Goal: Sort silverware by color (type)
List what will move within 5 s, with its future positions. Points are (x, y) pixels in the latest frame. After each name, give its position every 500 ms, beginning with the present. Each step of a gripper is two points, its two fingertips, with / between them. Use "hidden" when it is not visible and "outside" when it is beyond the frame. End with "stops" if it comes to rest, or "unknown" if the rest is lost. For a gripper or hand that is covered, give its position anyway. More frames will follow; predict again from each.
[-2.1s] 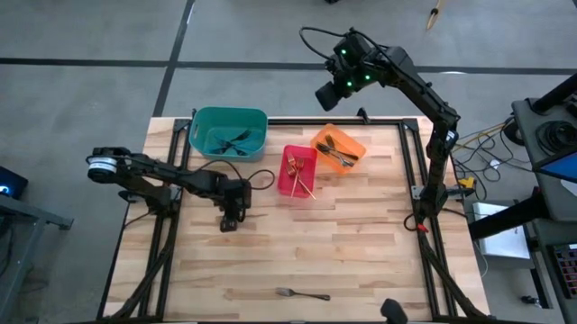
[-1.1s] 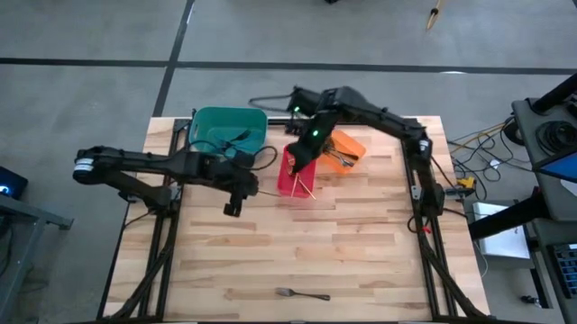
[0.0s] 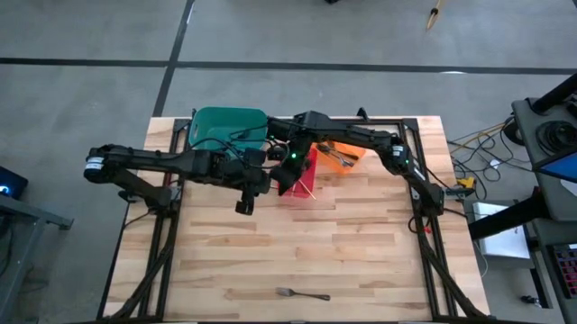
gold fork: (273, 187) (274, 186) (274, 181) (277, 167) (289, 152) (297, 155) (301, 167) (303, 176) stops
robot's left gripper: (269, 186)/(269, 186) (268, 186)/(268, 186) (270, 178)/(270, 182) (267, 158)/(269, 166) (255, 133)/(257, 142) (246, 130)/(248, 139) (248, 129)/(250, 137) (255, 131)/(257, 139) (258, 125)/(260, 133) (256, 123)/(259, 131) (249, 116)/(253, 122)
robot's right gripper: (281, 194)/(286, 191) (280, 196)/(281, 194) (279, 193)/(279, 193) (283, 177)/(283, 177) (294, 161)/(294, 161) (294, 166)/(295, 166) (297, 184)/(297, 184) (300, 181)/(301, 182) (295, 169)/(300, 172) (298, 167)/(305, 170) (289, 129)/(295, 131)

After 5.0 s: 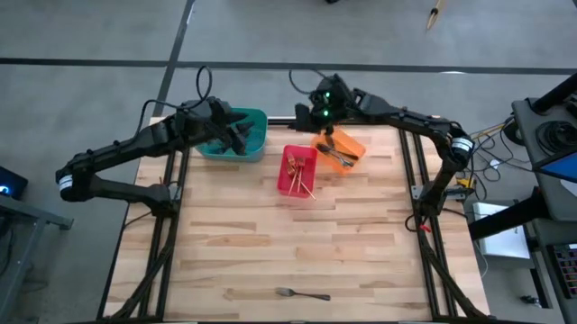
robot's left gripper: (249, 116)/(253, 122) (237, 121)/(242, 125) (225, 113)/(231, 117) (225, 113)/(231, 116) (225, 112)/(231, 116) (224, 114)/(230, 118) (234, 132)/(239, 135) (237, 191)/(237, 197) (226, 205)/(225, 214) stops
robot's right gripper: (289, 129)/(295, 131) (292, 95)/(298, 94) (293, 80)/(297, 78) (294, 82)/(298, 80) (316, 98)/(322, 96) (325, 138)/(331, 135) (313, 173)/(317, 167) (310, 265)/(311, 256) (310, 302)/(310, 293) (301, 302)/(301, 293) (295, 299)/(295, 290)

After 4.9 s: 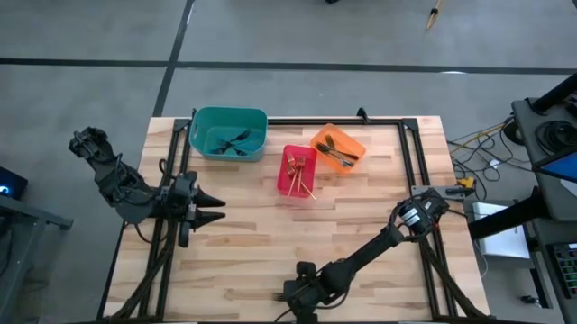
silver fork: (299, 296) (299, 291) (301, 284) (305, 275) (307, 268) stops
robot's left gripper: (226, 205)/(225, 214) (225, 202)/(225, 211) (225, 203)/(225, 212) (225, 202)/(225, 211) (225, 199)/(225, 208) (223, 171)/(226, 179) (221, 131)/(227, 135) (221, 129)/(227, 132) (234, 153)/(238, 158) (240, 182)/(241, 189) (251, 196)/(251, 203)
robot's right gripper: (295, 301)/(296, 292) (293, 292)/(293, 284) (290, 283)/(290, 282) (295, 258)/(295, 258) (290, 223)/(290, 223) (305, 175)/(305, 175) (302, 136)/(302, 136) (301, 145)/(301, 145) (275, 202)/(275, 202) (302, 279)/(302, 279) (301, 277)/(301, 277)

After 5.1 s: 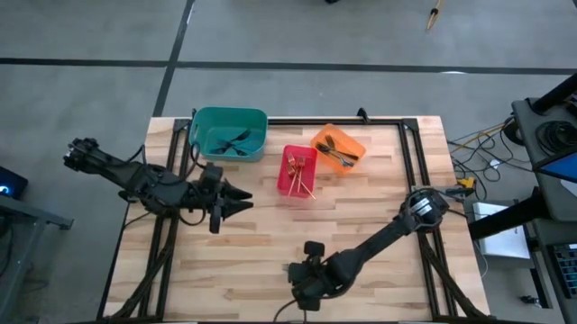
robot's left gripper: (252, 196)/(253, 203) (252, 190)/(252, 197) (251, 190)/(252, 197) (252, 190)/(252, 197) (252, 190)/(253, 198) (252, 187)/(253, 194) (248, 187)/(249, 195) (245, 164)/(248, 170) (245, 160)/(249, 166) (246, 166)/(249, 172) (246, 165)/(250, 172)
robot's right gripper: (299, 274)/(300, 274) (294, 268)/(295, 261) (302, 275)/(302, 267) (303, 270)/(303, 268) (301, 264)/(301, 264) (299, 240)/(299, 240) (308, 251)/(308, 251) (321, 253)/(320, 251) (307, 253)/(304, 241) (303, 268)/(300, 256) (302, 265)/(300, 256)

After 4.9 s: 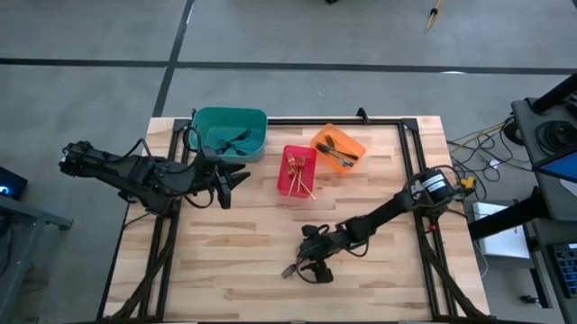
silver fork: (301, 263) (302, 257) (309, 225) hidden hidden hidden (344, 141) (339, 146) (338, 148) stops
robot's left gripper: (246, 165)/(250, 172) (246, 164)/(249, 171) (245, 164)/(249, 170) (243, 136)/(249, 141) (231, 101)/(237, 103) (230, 97)/(237, 99) (230, 100)/(237, 102) (230, 100)/(237, 102) (230, 100)/(237, 103) (236, 108)/(243, 111) (222, 136)/(225, 142)
robot's right gripper: (303, 267)/(300, 256) (301, 259)/(301, 259) (305, 236)/(305, 236) (311, 168)/(311, 168) (343, 124)/(343, 124) (348, 131)/(348, 131) (352, 138)/(352, 138) (349, 138)/(349, 138) (345, 140)/(346, 137) (331, 131)/(332, 128) (321, 133)/(322, 130)

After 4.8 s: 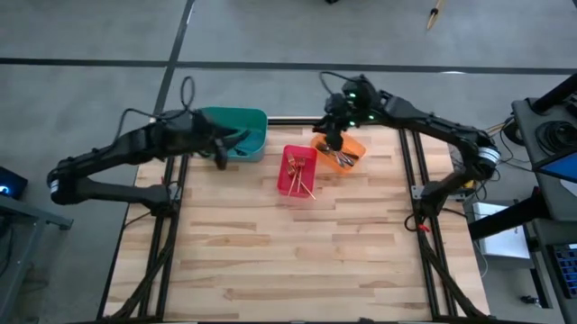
robot's left gripper: (240, 129)/(244, 135) (203, 128)/(205, 131) (194, 123)/(197, 128) (199, 139)/(200, 145) (215, 151)/(217, 156) (221, 156)/(223, 161) (224, 159)/(226, 165) stops
robot's right gripper: (312, 129)/(312, 126) (330, 140)/(331, 139) (345, 172)/(345, 168) (356, 165)/(357, 161) (364, 161)/(365, 158) stops

